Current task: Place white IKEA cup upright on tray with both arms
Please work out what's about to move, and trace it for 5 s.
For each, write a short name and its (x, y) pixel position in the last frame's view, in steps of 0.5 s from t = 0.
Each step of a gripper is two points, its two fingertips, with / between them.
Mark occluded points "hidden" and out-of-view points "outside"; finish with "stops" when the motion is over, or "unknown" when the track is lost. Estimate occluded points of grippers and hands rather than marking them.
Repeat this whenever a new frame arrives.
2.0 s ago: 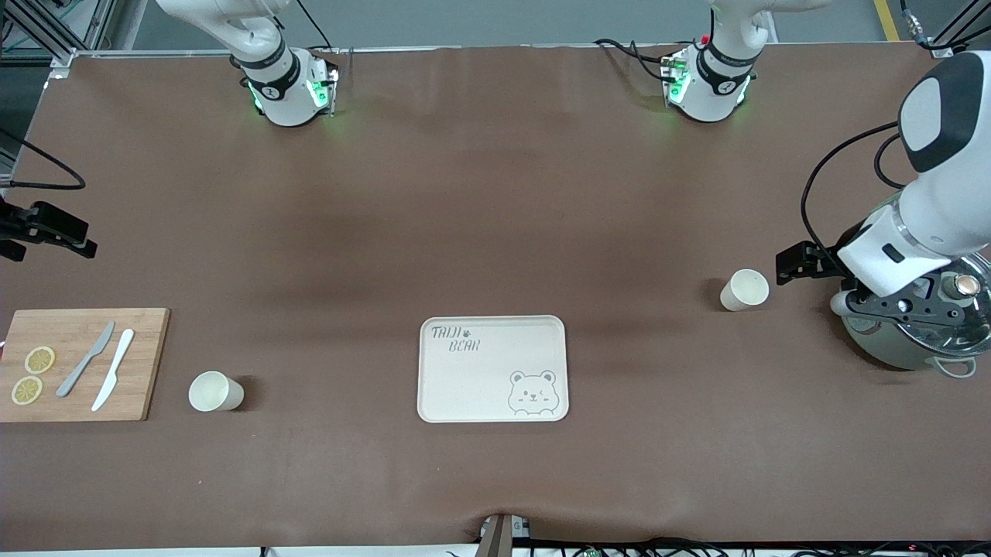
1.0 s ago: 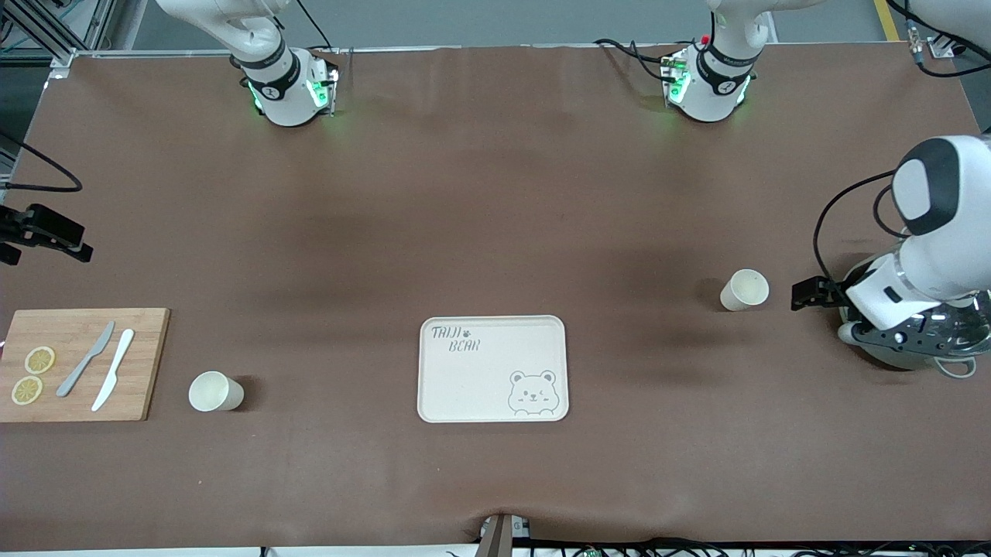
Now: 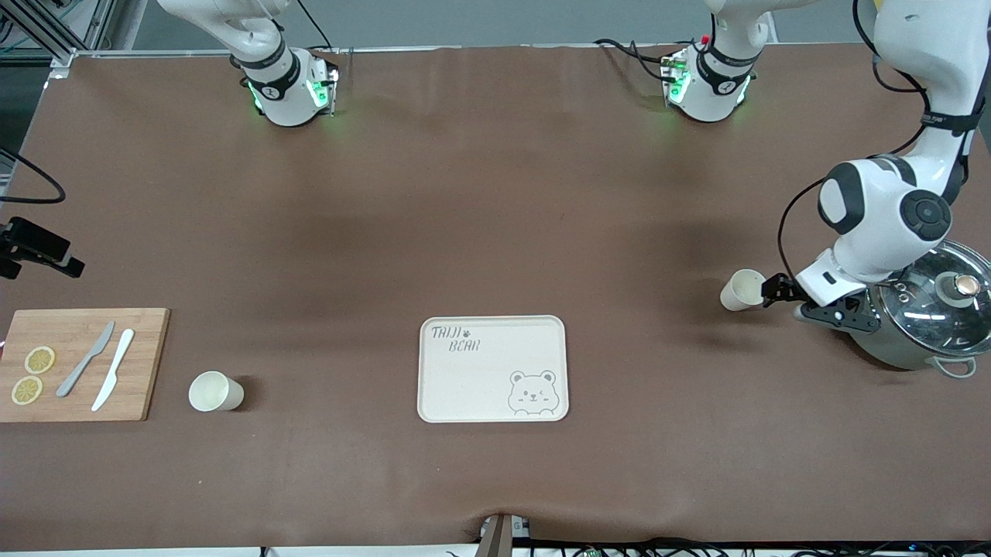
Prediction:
white cup: (743, 289) (743, 289) (743, 289) (743, 289) (741, 291) (714, 302) (634, 310) (546, 313) (529, 339) (525, 344) (523, 345)
robot's left gripper: (766, 304)/(810, 314) (763, 299)/(806, 310) (746, 294)/(788, 305) (741, 291)/(782, 302) (749, 296)/(764, 300) (729, 312)/(730, 313) (646, 310)/(647, 310) (559, 311)/(561, 310) (542, 340)/(544, 339) (537, 345)/(539, 344) (534, 345)/(538, 344)
robot's right gripper: (21, 274)/(80, 272) (17, 274)/(83, 272) (21, 290)/(87, 283) (58, 349)/(120, 340) (73, 377)/(130, 369) (106, 393)/(158, 386) (125, 400)/(174, 393) (137, 402)/(185, 395) (143, 401)/(189, 394) (155, 399)/(200, 392) (169, 398)/(213, 391)

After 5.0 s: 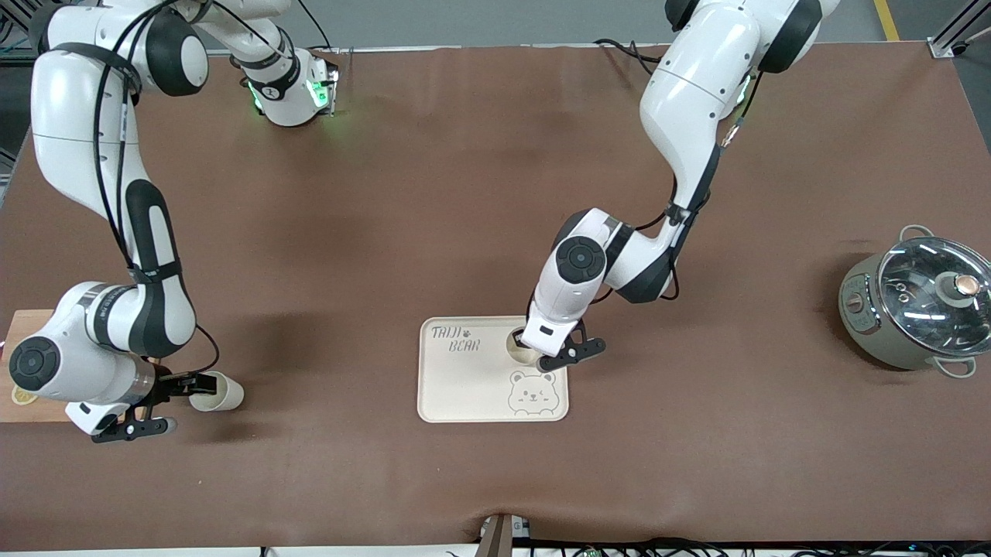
white cup: (217, 391) (217, 391) (217, 391) (216, 391) (246, 385) (298, 374) (374, 362) (422, 363) (441, 365) (449, 365) (451, 365)
robot's left gripper: (535, 345)/(537, 344) (520, 349)/(550, 339) (559, 341)/(603, 324) (698, 360)/(749, 356) (780, 379)/(828, 384) (725, 364)/(775, 363) (828, 271)/(893, 276) (804, 264)/(867, 272) (807, 258)/(872, 266) (807, 233)/(872, 244) (813, 235)/(878, 245)
robot's right gripper: (169, 397)/(212, 391) (173, 399)/(216, 392) (188, 399)/(215, 394) (203, 397)/(205, 396) (215, 389)/(217, 389) (274, 374)/(276, 374) (364, 357)/(366, 357) (413, 361)/(415, 362) (433, 363)/(435, 363) stops

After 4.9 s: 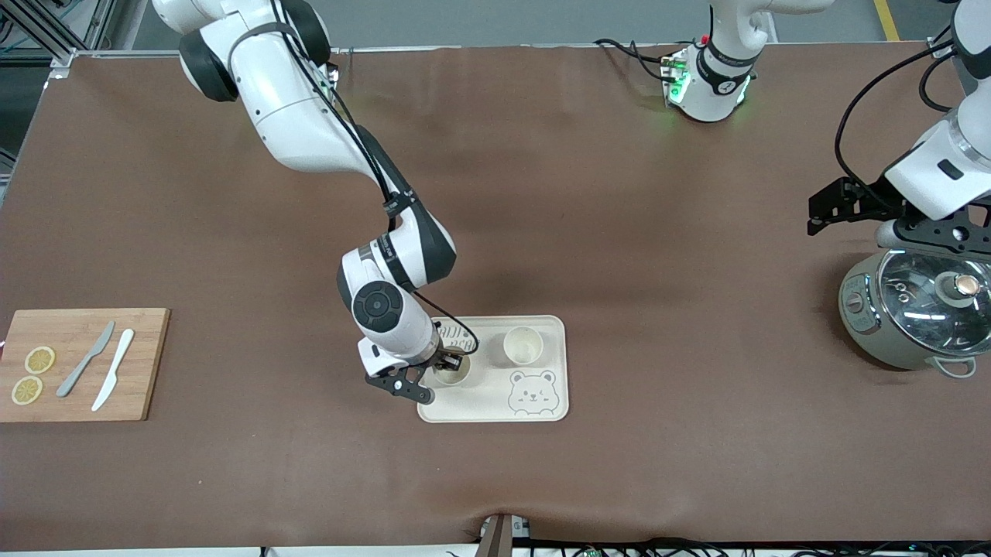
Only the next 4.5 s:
robot's left gripper: (811, 231)/(875, 242) (805, 243)/(868, 254) (773, 261)/(834, 274) (795, 259)/(857, 270) (796, 256)/(857, 269) (797, 258)/(858, 271) (801, 260)/(864, 273) stops
robot's right gripper: (439, 363)/(441, 364) (430, 361)/(448, 367) (414, 362)/(454, 372) (385, 324)/(432, 334) (256, 224)/(318, 230) (73, 217)/(137, 216) (27, 223)/(94, 221) (24, 226)/(92, 224) stops

